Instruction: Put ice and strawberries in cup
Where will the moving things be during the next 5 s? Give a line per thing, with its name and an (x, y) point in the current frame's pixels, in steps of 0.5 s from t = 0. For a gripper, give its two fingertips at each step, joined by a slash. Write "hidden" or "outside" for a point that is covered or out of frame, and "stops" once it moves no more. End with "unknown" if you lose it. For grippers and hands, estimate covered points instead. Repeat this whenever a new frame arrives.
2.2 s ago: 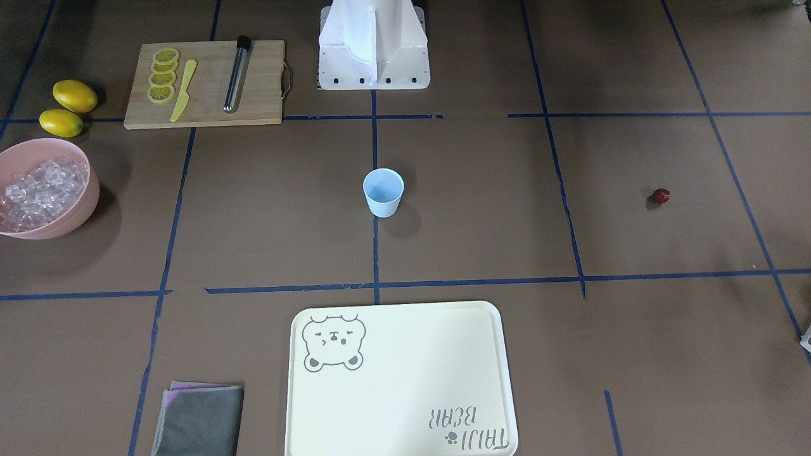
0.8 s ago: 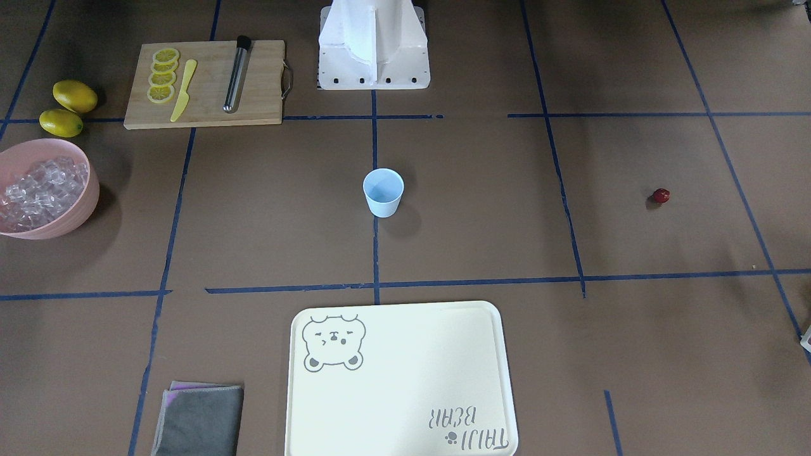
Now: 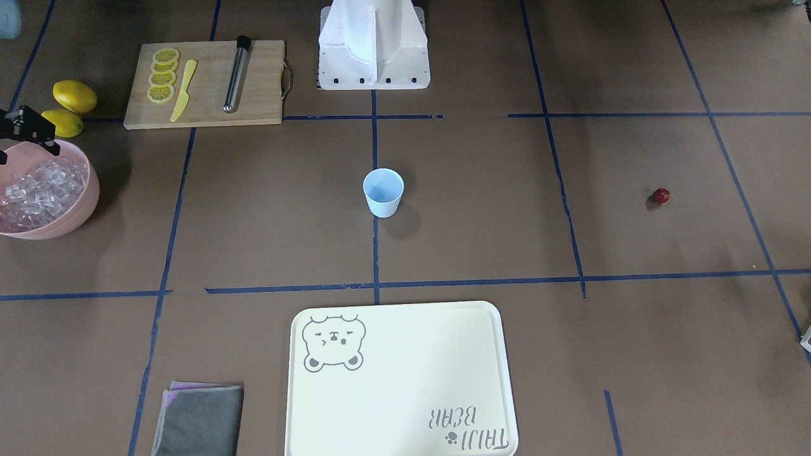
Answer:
clear ice cube: (57, 177) (57, 177) (57, 177) (57, 177) (57, 177) (57, 177) (57, 177) (58, 171) (108, 164) (175, 157) (265, 168)
left gripper: (58, 153)/(4, 162) (66, 161)/(17, 168) (74, 169)/(30, 173) (76, 174)/(37, 178) (75, 178)/(42, 181) (71, 178)/(45, 180) (68, 179)/(48, 180) (68, 172)/(49, 172) (117, 162)/(100, 164) (184, 154)/(169, 158) (274, 166)/(259, 168)

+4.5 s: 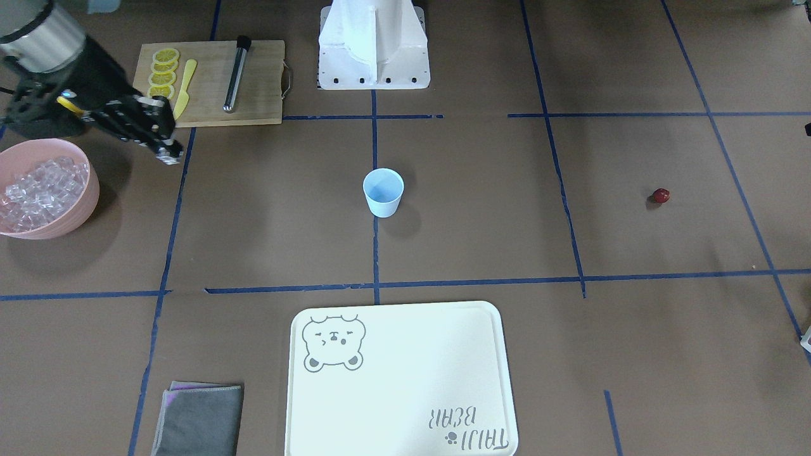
clear ice cube: (169, 156) (258, 167) (348, 178) (387, 183) (378, 181) hidden hidden hidden hidden hidden hidden
left gripper: (177, 153)/(162, 157) (267, 165)/(252, 167) (357, 177)/(342, 177) (395, 184)/(380, 182) (389, 182)/(368, 179) (366, 177)/(334, 175) (250, 171)/(215, 171) (135, 166)/(96, 168) (38, 164)/(0, 168) (19, 181)/(0, 186) (19, 186)/(0, 191)

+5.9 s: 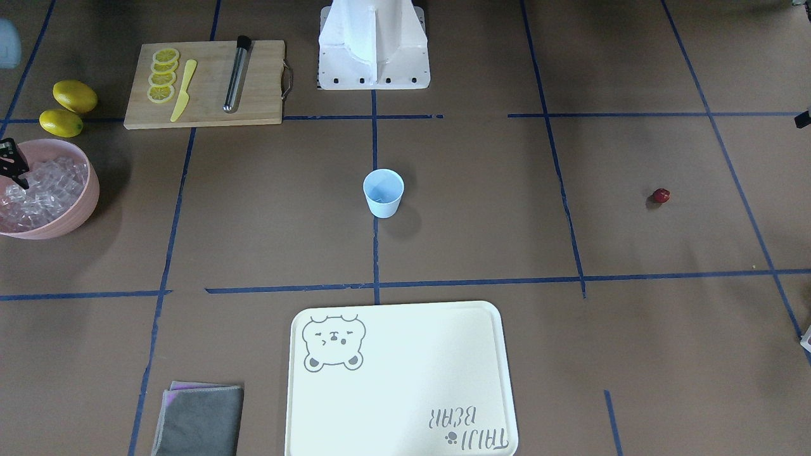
clear ice cube: (14, 193) (14, 193) (14, 193) (14, 190) (12, 181) (80, 170) (207, 159) (316, 155) (373, 167) (382, 188) (387, 198)
left gripper: (27, 187)/(0, 194) (31, 187)/(0, 196) (30, 189)/(1, 198) (28, 189)/(1, 198) (25, 179)/(2, 186) (90, 169)/(71, 174) (216, 159)/(199, 162) (324, 155)/(309, 156) (380, 165)/(365, 165) (385, 174)/(366, 173) (370, 176)/(344, 175)

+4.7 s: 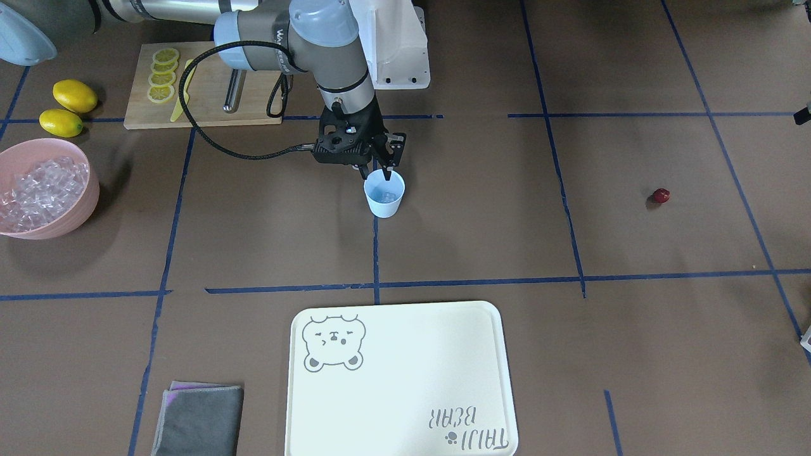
left gripper: (388, 179)/(366, 177) (354, 173)/(323, 173) (250, 170)/(207, 175) (137, 168)/(81, 179) (66, 172)/(4, 186) (64, 183)/(7, 198) (61, 195)/(11, 211) (61, 196)/(17, 210) (61, 196)/(24, 208) (60, 195)/(29, 204) (58, 193)/(32, 200)

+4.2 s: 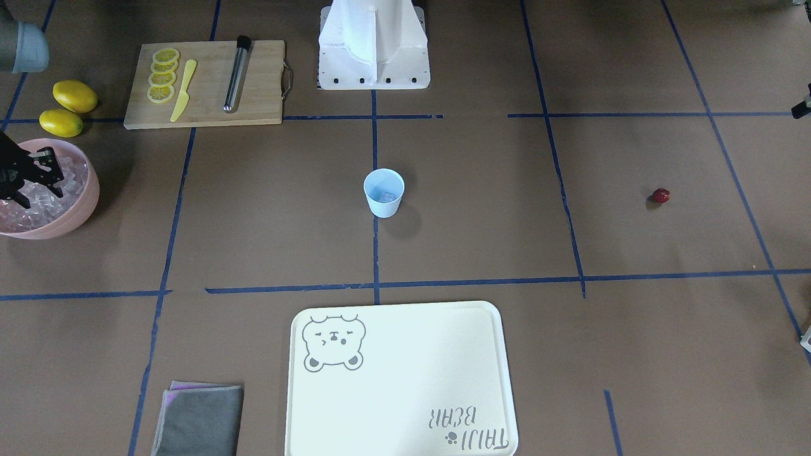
clear ice cube: (44, 198) (44, 195) (44, 193) (62, 189) (148, 177) (226, 171) (297, 170) (369, 169) (387, 177) (387, 188) (388, 194)
left gripper: (61, 196)/(27, 206) (59, 195)/(30, 202) (57, 193)/(33, 198) (74, 188)/(54, 192) (159, 174)/(140, 177) (237, 167)/(218, 169) (307, 168)/(289, 168) (378, 168)/(360, 167) (392, 168)/(371, 167) (386, 168)/(363, 167) (324, 163)/(298, 163)
right gripper: (795, 118)/(793, 110) (795, 117)/(793, 110) (795, 117)/(793, 110) (795, 117)/(793, 110) (795, 117)/(792, 109) (795, 117)/(792, 109) (795, 117)/(792, 109) (795, 117)/(792, 109) (792, 118)/(790, 110) (790, 120)/(787, 112) (765, 132)/(764, 123)

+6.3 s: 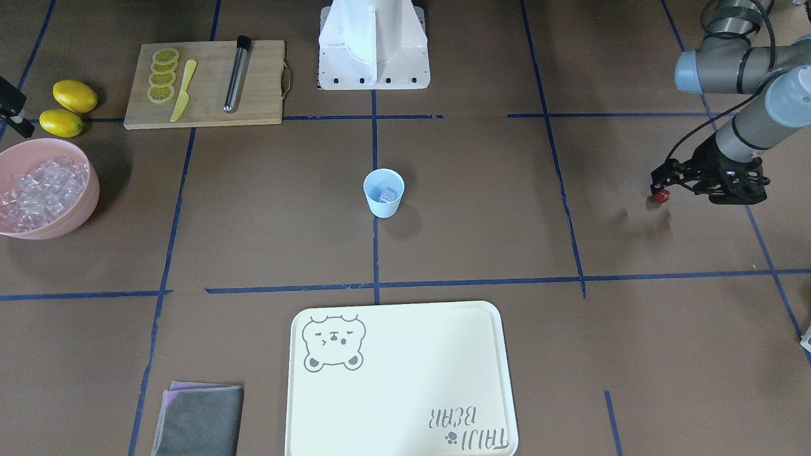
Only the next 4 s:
red strawberry: (660, 196) (660, 196) (660, 196) (660, 196) (620, 203) (527, 197) (409, 182) (395, 187) (381, 193)
right gripper: (653, 191)/(654, 176) (647, 196)/(649, 180) (645, 199)/(647, 184) (651, 201)/(653, 190) (611, 208)/(614, 197) (522, 202)/(520, 192) (412, 187)/(401, 180) (406, 186)/(386, 180) (400, 185)/(370, 181)

